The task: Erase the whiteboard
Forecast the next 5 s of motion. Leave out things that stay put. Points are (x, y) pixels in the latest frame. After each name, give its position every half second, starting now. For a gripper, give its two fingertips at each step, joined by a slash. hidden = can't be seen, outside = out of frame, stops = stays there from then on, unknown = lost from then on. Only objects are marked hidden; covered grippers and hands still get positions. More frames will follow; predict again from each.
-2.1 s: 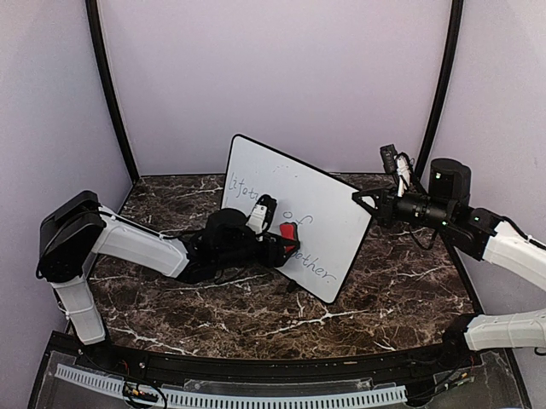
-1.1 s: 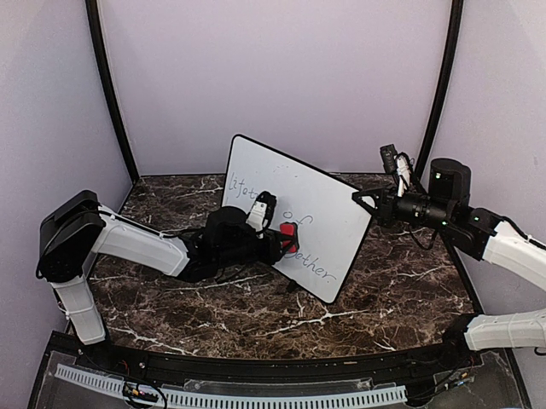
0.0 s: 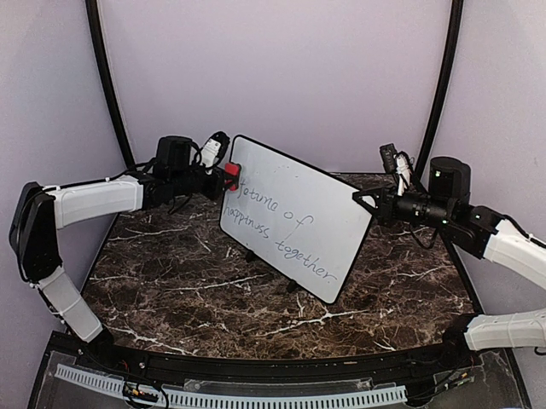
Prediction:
red and black eraser: (232, 176) (231, 179) (231, 188) (233, 192) (236, 189) (237, 186) (235, 191) (238, 180) (236, 199) (239, 189) (239, 190)
robot's left gripper: (228, 174)/(236, 179) (225, 180)/(231, 185) (230, 181)/(235, 186) (229, 200)/(234, 205) (235, 183)/(240, 187) (234, 189)/(239, 193) (231, 199)/(235, 202) (237, 175)/(241, 178) (234, 202)/(238, 204) (237, 190)/(241, 192) (238, 187)/(242, 188)

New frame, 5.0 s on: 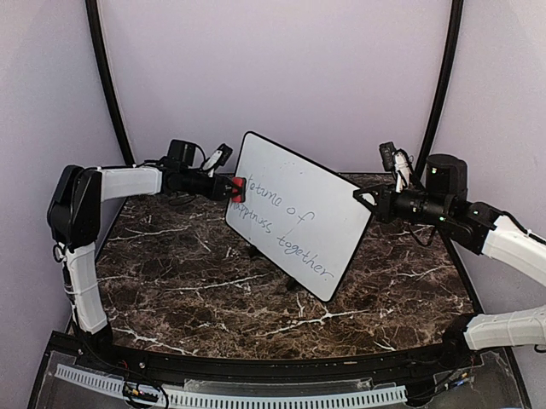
red and black eraser: (239, 190) (242, 195) (248, 185) (234, 179) (244, 189) (248, 190) (236, 176) (233, 174) (233, 175) (239, 176) (246, 178)
robot's left gripper: (237, 190)/(242, 191) (241, 196)/(245, 197) (248, 187)/(253, 189) (230, 175)/(235, 176) (240, 186)/(245, 188) (246, 191)/(252, 194) (229, 175)/(235, 177) (248, 178)/(253, 181) (234, 174)/(240, 176) (241, 178)/(247, 181) (250, 181)/(256, 185)

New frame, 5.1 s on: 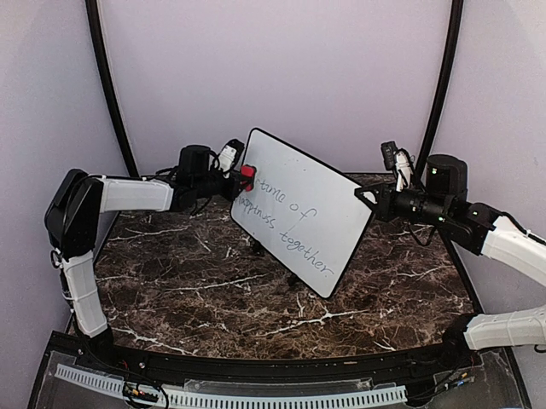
red and black eraser: (247, 178) (245, 172) (258, 180) (241, 172) (252, 175) (254, 174) (253, 173) (267, 184) (264, 182) (263, 179) (275, 186)
robot's left gripper: (244, 176)/(250, 180) (244, 171)/(250, 174) (258, 179)/(264, 184) (237, 169)/(244, 173) (257, 176)/(263, 180) (244, 170)/(251, 173) (251, 174)/(257, 178) (267, 185)/(273, 189) (253, 178)/(260, 182) (265, 179)/(271, 183) (272, 185)/(278, 189)

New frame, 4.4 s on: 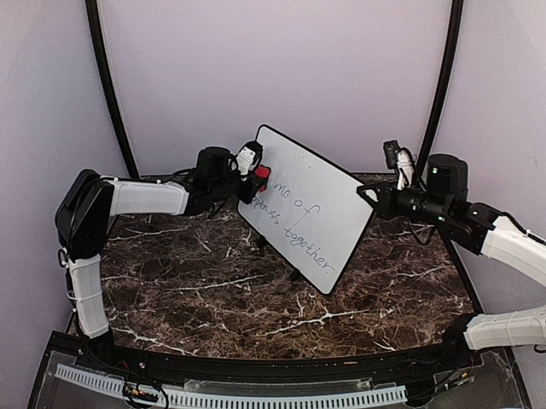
red and black eraser: (262, 178) (274, 185) (253, 174) (273, 181) (278, 180) (260, 177) (276, 188) (282, 192) (262, 187) (282, 197) (283, 196)
robot's left gripper: (260, 177)/(266, 181) (275, 186)/(281, 190) (245, 170)/(252, 173) (273, 181)/(279, 185) (279, 181)/(285, 185) (256, 176)/(262, 179) (277, 189)/(283, 193) (279, 190)/(285, 194) (258, 185)/(264, 189) (282, 197)/(287, 201) (281, 194)/(286, 198)

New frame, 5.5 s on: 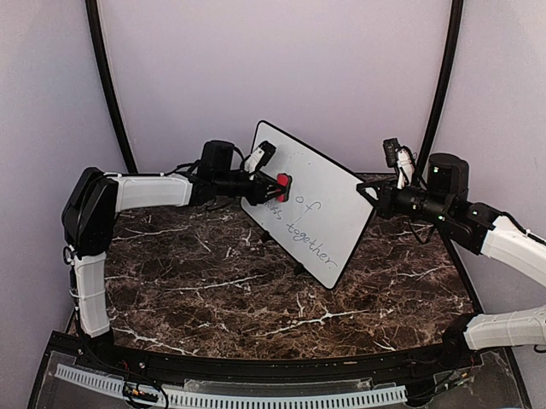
red and black eraser: (283, 187) (278, 190) (279, 183) (272, 200) (274, 195) (288, 205) (284, 190) (282, 184) (290, 208) (294, 208) (297, 208)
robot's left gripper: (280, 186)/(284, 190) (273, 202)/(277, 205) (277, 182)/(281, 185) (270, 200)/(274, 204) (272, 195)/(276, 198) (284, 203)/(288, 207) (287, 199)/(291, 203) (282, 184)/(286, 187) (289, 207)/(292, 210) (296, 191)/(300, 195) (294, 219)/(298, 223)

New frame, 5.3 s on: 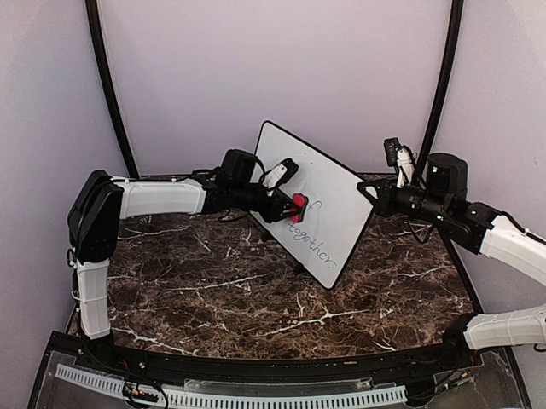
red and black eraser: (299, 208) (292, 212) (295, 218) (298, 220) (306, 211) (315, 206) (311, 204) (306, 204) (314, 210) (319, 212) (302, 197)
robot's left gripper: (295, 205)/(298, 209) (291, 209)/(294, 213) (285, 233)/(288, 237) (294, 224)/(297, 229) (304, 205)/(308, 211) (315, 204)/(318, 210) (305, 201)/(309, 206) (300, 199)/(304, 204) (319, 214)/(323, 220) (314, 209)/(319, 214) (300, 196)/(305, 200)

